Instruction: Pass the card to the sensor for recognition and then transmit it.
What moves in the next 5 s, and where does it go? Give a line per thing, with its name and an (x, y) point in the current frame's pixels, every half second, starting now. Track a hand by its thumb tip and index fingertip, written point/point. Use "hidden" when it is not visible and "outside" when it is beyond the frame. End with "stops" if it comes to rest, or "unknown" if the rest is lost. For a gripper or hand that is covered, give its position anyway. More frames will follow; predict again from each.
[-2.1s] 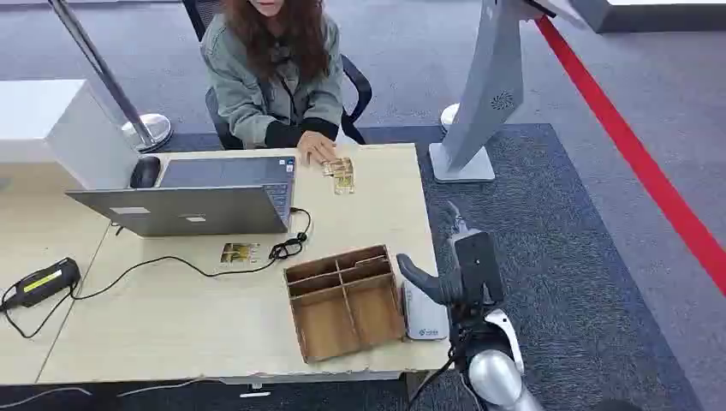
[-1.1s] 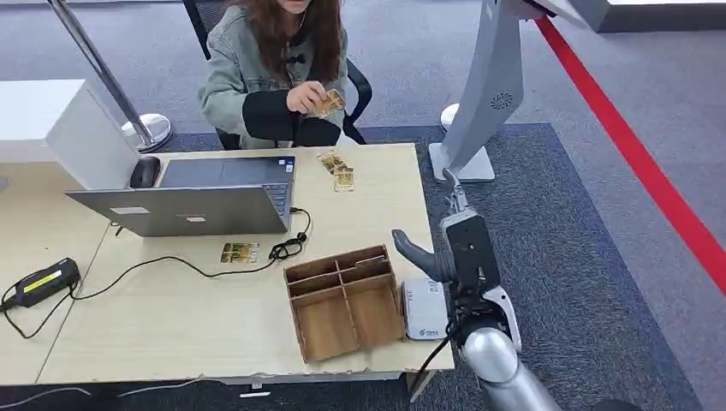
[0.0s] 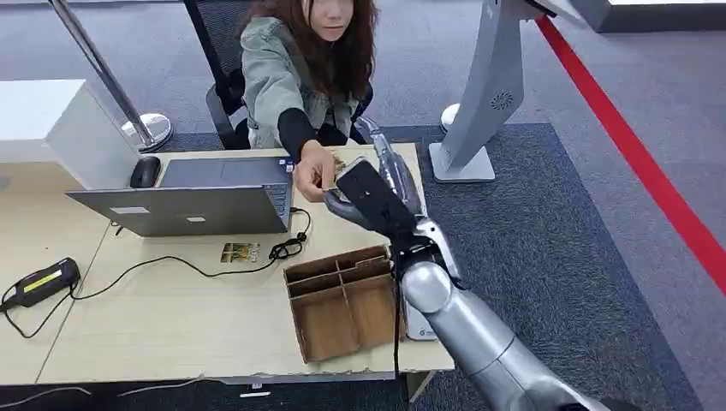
gold printed card: (335, 188) (311, 196) (324, 178) (328, 172) (353, 168) (418, 193) (446, 238) (458, 273) (461, 286) (463, 298) (462, 262)
five-fingered robot hand: (328, 196)/(364, 132) (304, 203)/(336, 139) (321, 186)/(326, 162) (325, 182)/(330, 164) (356, 179)/(360, 160) (423, 202)/(430, 182) (452, 244)/(462, 225) (463, 279)/(472, 260) (465, 292)/(475, 273) (467, 304)/(478, 286) (465, 268)/(476, 248)
human hand on the left: (328, 185)/(321, 196) (306, 187)/(299, 201) (313, 177)/(309, 188) (310, 174)/(307, 186) (320, 120)/(318, 129) (311, 120)/(310, 130) (303, 127)/(302, 139) stops
human hand on the right: outside outside outside outside outside outside outside outside outside (383, 163)/(391, 169) (400, 182)/(411, 182)

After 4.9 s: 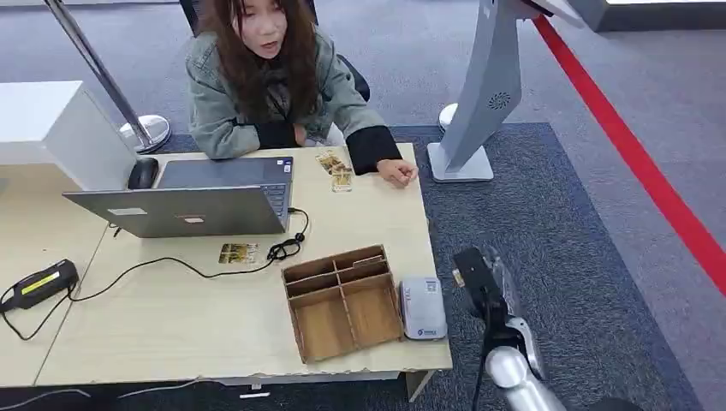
gold printed card: (467, 275) (440, 220) (401, 200) (354, 154) (313, 157) (340, 168) (338, 176) stops
five-fingered robot hand: (470, 280)/(480, 261) (445, 228)/(455, 208) (404, 206)/(410, 188) (347, 168)/(352, 146) (314, 178)/(319, 150) (312, 204)/(324, 133) (314, 228)/(318, 165) (320, 268)/(302, 212) (323, 275)/(304, 234) (325, 280)/(303, 215) (333, 277)/(316, 211)
human hand on the right: (399, 181)/(412, 178) (396, 191)/(405, 197) (371, 193)/(383, 200) (336, 153)/(352, 156) (305, 156)/(313, 165) (352, 159)/(354, 168) (276, 52)/(272, 40) (301, 42)/(295, 28) (299, 67)/(295, 63) (295, 82)/(289, 86) (294, 82)/(288, 86)

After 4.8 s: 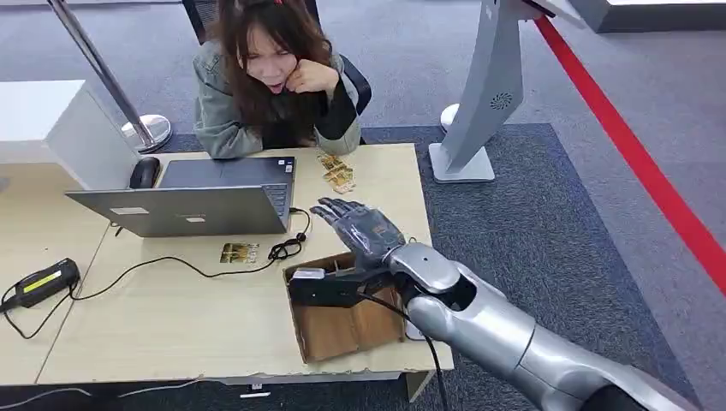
five-fingered robot hand: (327, 277)/(312, 209) (341, 277)/(321, 215) (351, 285)/(323, 228) (355, 280)/(326, 230) (357, 274)/(330, 233) (357, 272)/(331, 235) (360, 267)/(337, 226) (345, 263)/(319, 219) (337, 262)/(309, 217) (349, 257)/(324, 211) (359, 252)/(336, 207)
human hand on the right: (294, 82)/(288, 86) (294, 82)/(288, 86) (295, 79)/(289, 84) (294, 78)/(288, 82) (294, 76)/(287, 81) (292, 78)/(286, 82) (290, 75)/(284, 81) (291, 68)/(284, 73) stops

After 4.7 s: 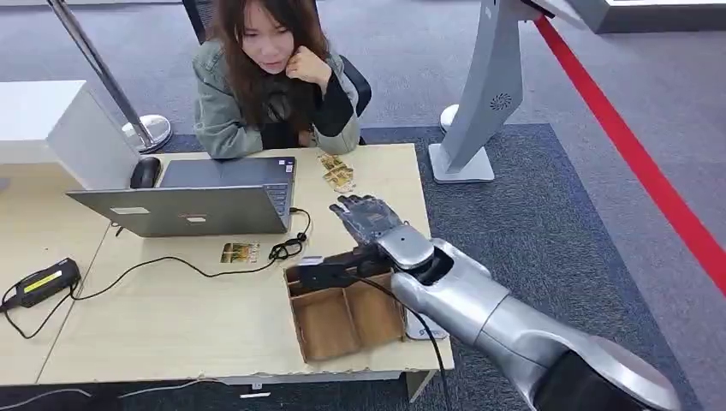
wooden desk organizer: (344, 303) (344, 303) (344, 303) (344, 303) (344, 303) (344, 303) (344, 303) (344, 303) (347, 300) (351, 295) (356, 290)
five-fingered robot hand: (355, 253)/(331, 208) (361, 251)/(339, 207) (368, 250)/(347, 205) (369, 251)/(348, 212) (369, 252)/(349, 213) (369, 252)/(355, 225) (369, 254)/(361, 237) (369, 254)/(363, 240) (371, 251)/(365, 238) (374, 247)/(368, 234) (377, 242)/(371, 229)

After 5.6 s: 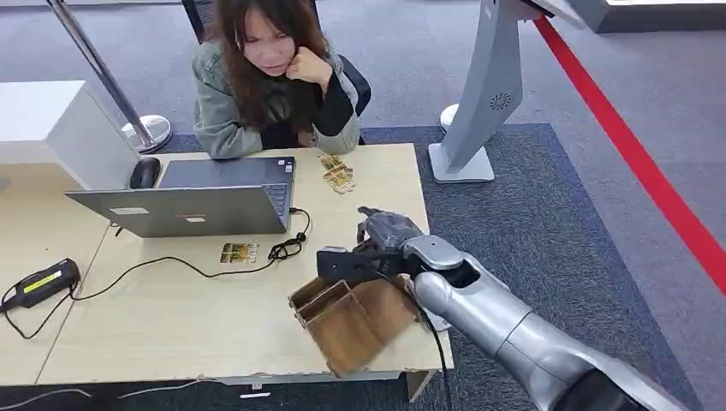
wooden desk organizer: (354, 307) (351, 310) (346, 314) (347, 299) (341, 304) (345, 291) (340, 295) (334, 285) (331, 271) (326, 274) (323, 294)
five-fingered robot hand: (365, 252)/(360, 240) (361, 257)/(355, 244) (351, 255)/(345, 242) (355, 244)/(348, 232) (344, 249)/(337, 238) (346, 237)/(340, 225) (338, 238)/(332, 225) (341, 228)/(335, 214) (343, 220)/(335, 207) (330, 226)/(322, 214) (321, 247)/(315, 232)

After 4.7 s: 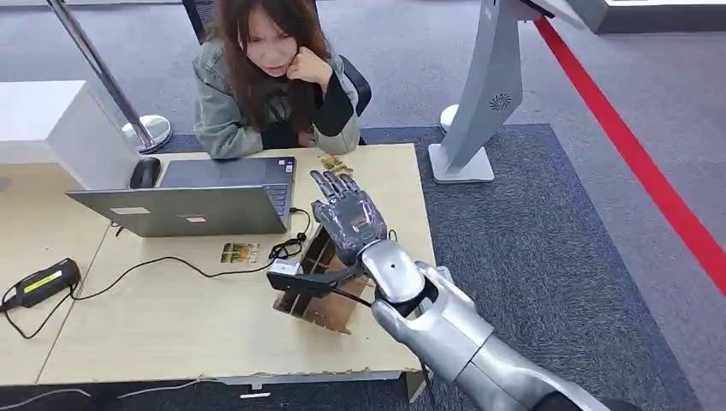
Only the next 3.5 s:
wooden desk organizer: (324, 277) (322, 305) stops
pale printed card: hidden hidden (322, 236) (319, 209) (306, 141) (292, 118) (280, 100) hidden
five-fingered robot hand: (326, 229)/(318, 217) (319, 259)/(313, 242) (321, 243)/(316, 230) (323, 215)/(320, 202) (306, 151)/(302, 136) (291, 130)/(287, 115) (272, 114)/(272, 92) (246, 123)/(258, 70)
human hand on the left: (310, 135)/(310, 143) (310, 135)/(310, 143) (310, 135)/(310, 143) (309, 135)/(309, 143) outside outside outside (258, 143)/(251, 153)
human hand on the right: (294, 65)/(288, 73) (294, 65)/(288, 73) (294, 65)/(288, 73) (298, 125)/(304, 152) (307, 143)/(315, 158) (294, 121)/(301, 133) (298, 112)/(304, 122) (355, 145)/(362, 156)

